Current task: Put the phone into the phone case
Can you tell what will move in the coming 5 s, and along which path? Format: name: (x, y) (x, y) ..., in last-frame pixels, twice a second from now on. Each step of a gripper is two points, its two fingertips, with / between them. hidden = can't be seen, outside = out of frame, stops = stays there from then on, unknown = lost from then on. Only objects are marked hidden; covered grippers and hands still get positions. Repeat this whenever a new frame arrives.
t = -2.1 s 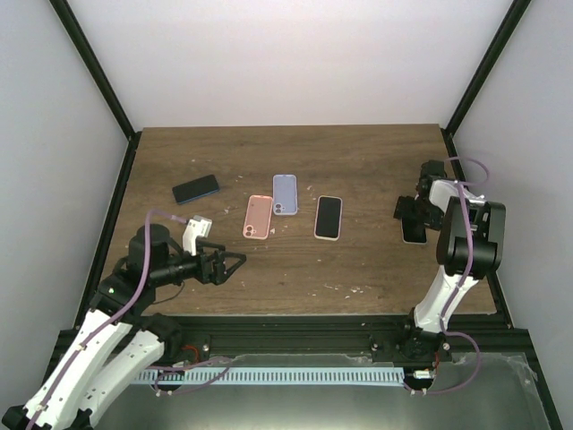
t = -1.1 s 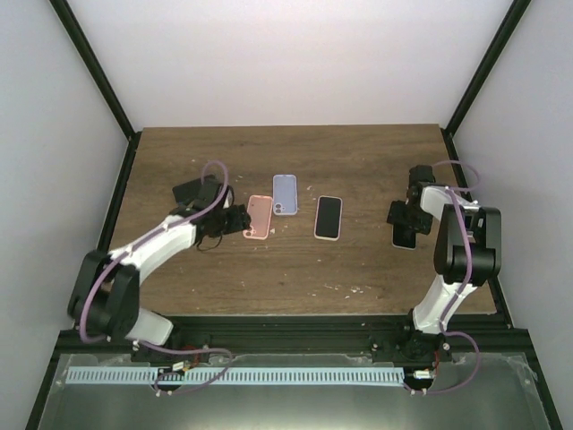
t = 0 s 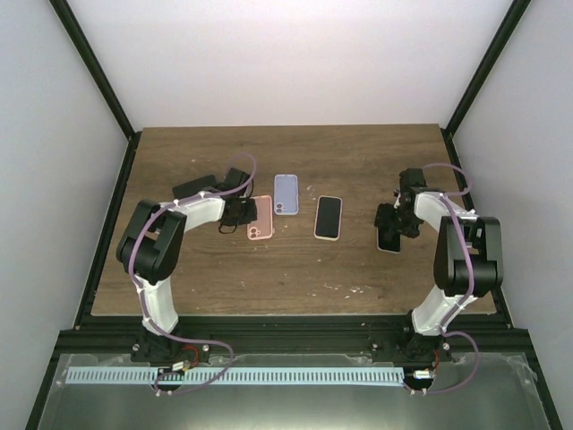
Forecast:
pink phone case: (260, 218) (267, 248) (279, 262) (282, 263) stops
black phone with silver edge: (389, 228) (373, 227) (342, 239) (312, 248) (286, 253) (279, 256) (280, 257) (280, 258) (281, 259) stops
robot's left gripper: (248, 217)/(248, 217) (255, 246)/(255, 246) (269, 267)/(276, 265) (242, 250)/(264, 237) (218, 242)/(244, 233) (214, 244)/(241, 235) (216, 248)/(243, 239) (219, 250)/(244, 243) (224, 254)/(246, 246) (225, 254)/(247, 246) (230, 256)/(249, 249)
robot's right gripper: (377, 224)/(400, 231) (360, 222)/(383, 227) (330, 232)/(352, 235) (298, 247)/(320, 249) (267, 247)/(290, 249) (267, 253)/(290, 256) (267, 254)/(291, 257) (267, 254)/(291, 257) (268, 255)/(292, 257) (269, 257)/(293, 259) (267, 251)/(296, 253)

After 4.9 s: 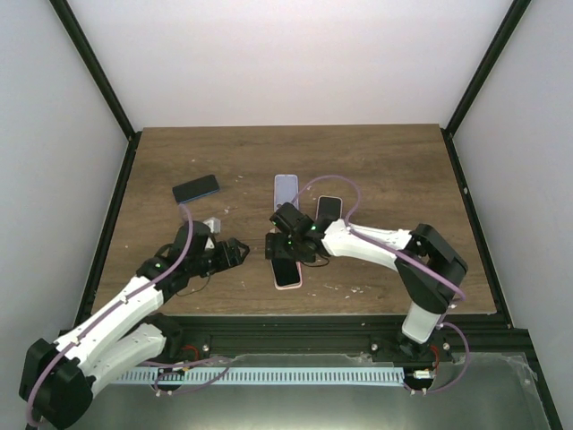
robot's left gripper: (229, 256)/(248, 249) (244, 256)/(257, 251) (258, 247)/(268, 243) (264, 246)/(270, 243) (272, 242)/(273, 242) (273, 242)/(275, 241) (275, 250)/(280, 248) (273, 259)/(276, 258) (273, 261)/(274, 261) (269, 262)/(270, 262) (266, 263)/(268, 262)
robot's right gripper: (266, 251)/(296, 254) (290, 253)/(308, 255) (292, 247)/(304, 248) (291, 249)/(298, 250) (291, 249)/(296, 250) (293, 248)/(297, 249) (297, 255)/(305, 256) (292, 263)/(300, 265) (289, 261)/(297, 264) (286, 263)/(293, 267) (284, 261)/(291, 266)

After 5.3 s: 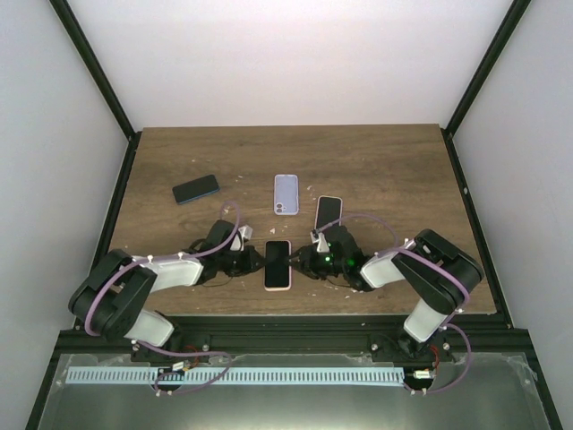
pink phone case: (278, 265) (274, 263) (274, 265) (274, 266) (274, 266) (269, 264) (265, 263) (264, 263) (264, 256) (266, 247) (271, 254)
black phone with silver edge: (278, 264) (274, 262) (274, 264) (274, 265) (274, 265) (269, 263) (265, 262) (264, 262) (263, 255) (266, 247) (271, 254)
robot's left gripper: (265, 263)/(267, 263) (262, 265)/(263, 264) (262, 265)/(263, 264) (259, 273)/(264, 270) (260, 270)/(265, 268) (259, 269)/(261, 269) (253, 273)/(260, 270) (254, 273)/(259, 271) (250, 264)/(263, 259) (250, 241)/(257, 240) (256, 245)/(254, 246)
robot's right gripper: (284, 261)/(290, 265) (279, 256)/(286, 262) (279, 259)/(286, 266) (274, 252)/(286, 259) (276, 259)/(289, 265) (272, 253)/(283, 261) (267, 249)/(274, 257) (269, 264)/(273, 267) (269, 263)/(271, 263) (276, 253)/(276, 253) (284, 265)/(283, 264)

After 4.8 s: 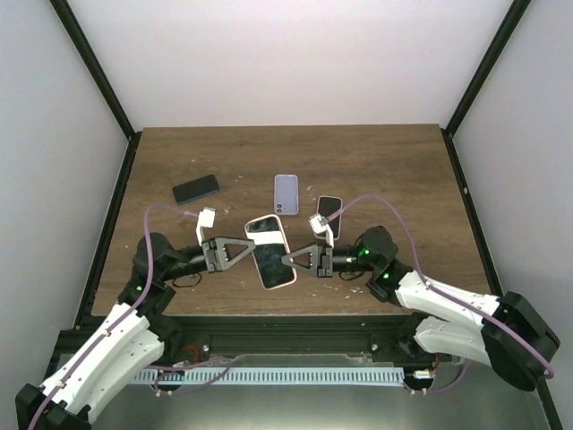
pink phone case: (270, 252) (273, 258) (274, 258) (275, 255) (277, 236) (275, 229) (276, 229) (277, 240) (278, 248) (280, 254) (286, 255)
black phone with silver edge: (270, 252) (273, 258) (274, 258) (275, 255) (277, 236) (275, 229) (276, 229) (277, 240) (278, 248) (280, 254) (286, 255)
robot's left gripper: (255, 244)/(255, 245) (255, 242)/(251, 244) (254, 242)/(253, 242) (256, 243)/(255, 243) (260, 257)/(259, 254) (263, 259)/(262, 257) (264, 259)/(264, 259) (262, 252)/(264, 250) (268, 247)/(268, 247) (265, 239)/(266, 239) (259, 237)/(267, 236)
robot's right gripper: (282, 259)/(282, 259) (286, 265)/(285, 265) (288, 267)/(285, 266) (286, 261)/(286, 261) (286, 236)/(286, 236) (283, 233)/(283, 234) (283, 236)/(284, 236) (287, 247)/(287, 247) (286, 254)/(287, 254) (287, 264)/(287, 264) (290, 265)/(291, 265)

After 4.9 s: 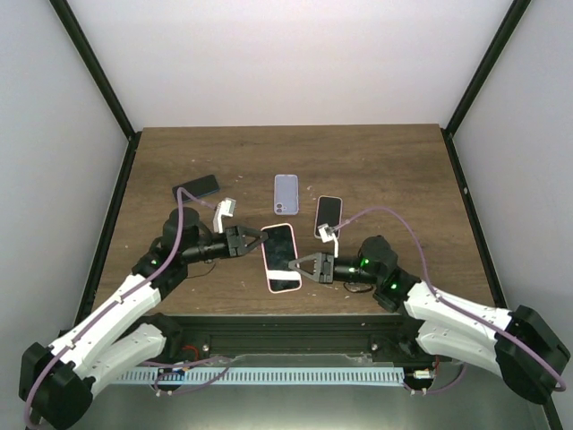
pink phone case: (281, 258) (318, 239) (354, 228) (357, 231) stops
black phone with silver edge: (281, 258) (318, 239) (353, 228) (356, 231) stops
black phone with blue edge: (195, 189) (195, 189) (195, 189) (195, 189) (195, 189) (195, 189) (195, 189) (195, 189) (197, 192) (200, 197) (203, 202)
robot's left gripper: (262, 237)/(267, 236) (240, 238)/(261, 237) (234, 244)/(257, 244) (232, 245)/(256, 245) (230, 241)/(255, 239) (207, 210)/(234, 199) (175, 175)/(198, 160) (171, 163)/(195, 151) (173, 177)/(196, 165) (178, 190)/(199, 176) (185, 208)/(204, 194)
robot's right gripper: (290, 264)/(290, 264) (320, 236)/(322, 236) (357, 233)/(359, 234) (360, 231)/(363, 234) (360, 230)/(373, 239) (356, 214)/(375, 226) (343, 220)/(361, 229) (315, 218)/(331, 223) (305, 195)/(314, 197) (290, 196)/(301, 196) (297, 198)/(297, 198)

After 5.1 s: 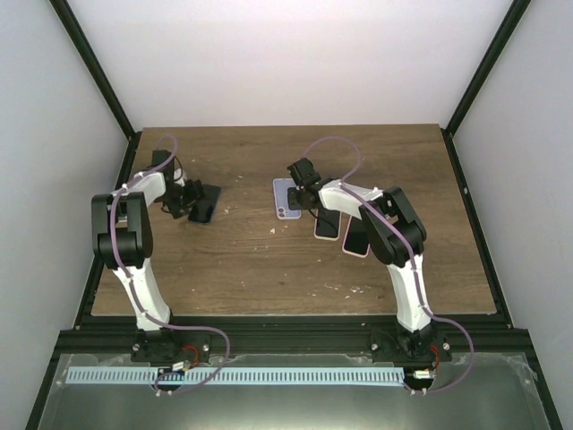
lavender phone case: (286, 199) (287, 210) (283, 220) (280, 228) (280, 228) (280, 228) (280, 228) (280, 228) (280, 229) (273, 244) (273, 244)
black phone with blue edge: (204, 203) (207, 205) (207, 205) (208, 205) (208, 205) (211, 207) (215, 212) (217, 219) (221, 224) (232, 231) (257, 237)
robot's left gripper: (188, 211)/(207, 197) (188, 205)/(212, 194) (192, 202)/(218, 196) (194, 202)/(221, 201) (195, 202)/(218, 202) (199, 206)/(221, 204) (204, 209)/(226, 206) (207, 217)/(228, 213) (211, 222)/(231, 216) (224, 230)/(244, 224) (249, 235)/(269, 230)
robot's right gripper: (298, 201)/(298, 201) (295, 226)/(295, 226) (285, 234)/(297, 235) (278, 228)/(308, 228) (280, 229)/(310, 230) (280, 230)/(309, 228) (285, 222)/(298, 221) (290, 224)/(296, 223) (292, 227)/(292, 227) (282, 244)/(287, 245) (287, 247)/(299, 249)

